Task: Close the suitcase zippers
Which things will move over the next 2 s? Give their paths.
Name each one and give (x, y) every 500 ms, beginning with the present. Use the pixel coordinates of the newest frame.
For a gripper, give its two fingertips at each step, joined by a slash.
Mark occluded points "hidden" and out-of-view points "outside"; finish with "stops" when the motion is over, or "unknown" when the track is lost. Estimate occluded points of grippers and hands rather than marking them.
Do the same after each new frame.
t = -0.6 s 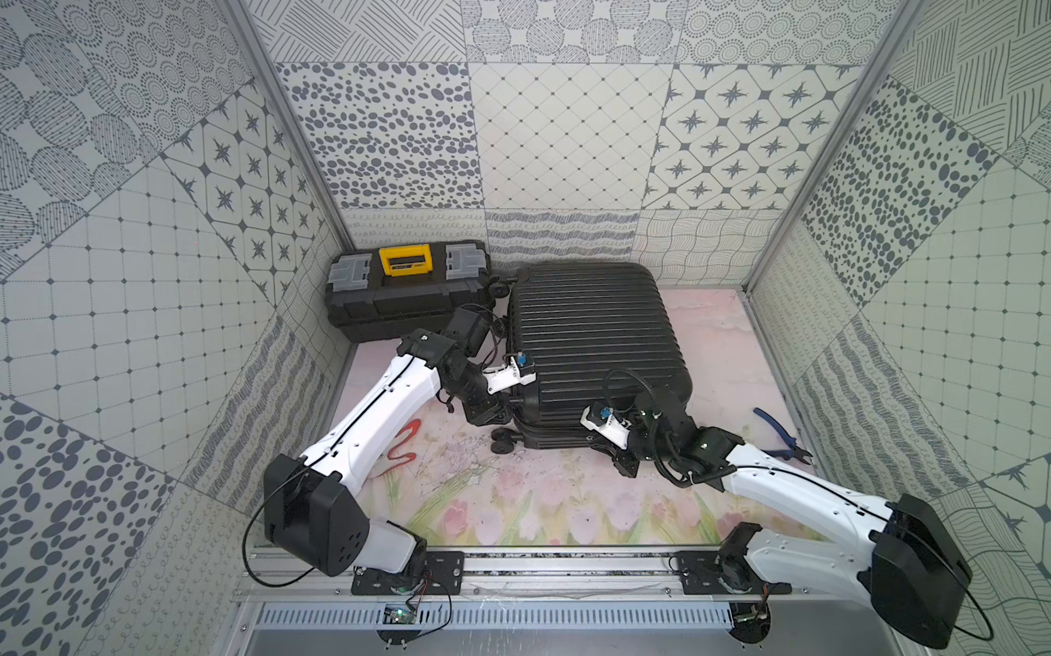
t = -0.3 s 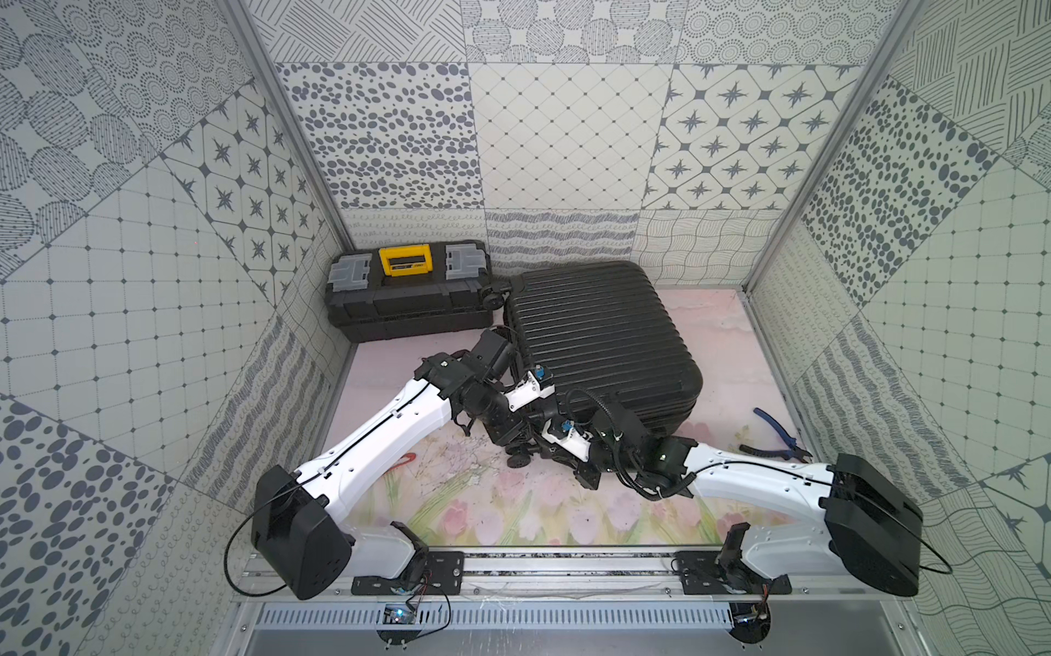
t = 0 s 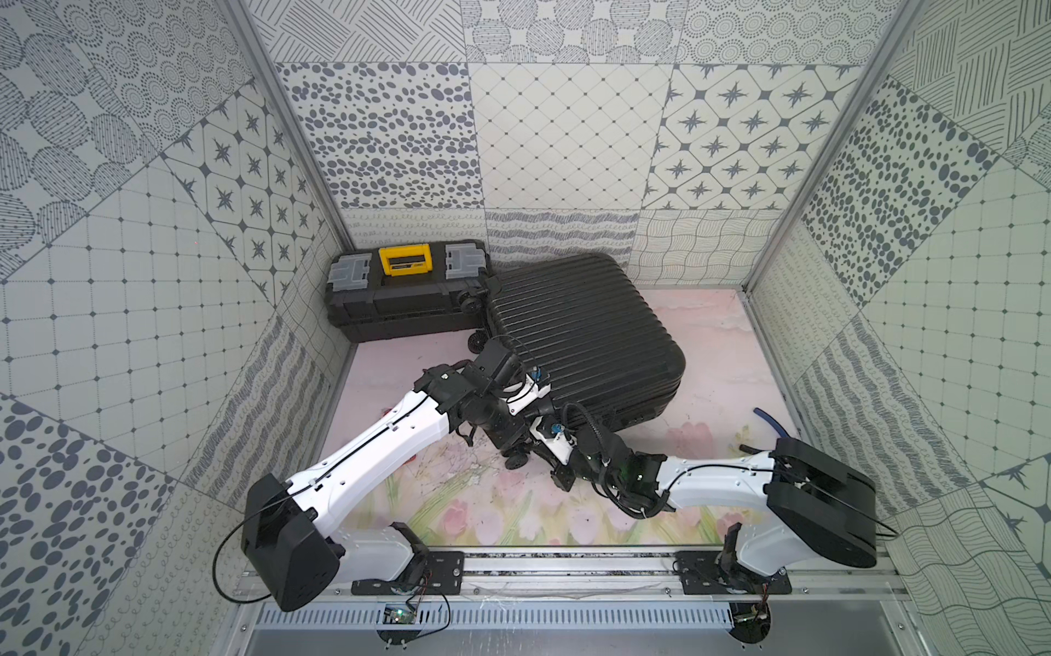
robot's left gripper: (518, 424)/(529, 439) (523, 419)/(533, 434) (495, 418)/(520, 453) (418, 388)/(461, 393) unknown
robot's right gripper: (530, 452)/(530, 451) (517, 446)/(527, 436) (608, 424)/(640, 398) (691, 368)/(730, 372) unknown

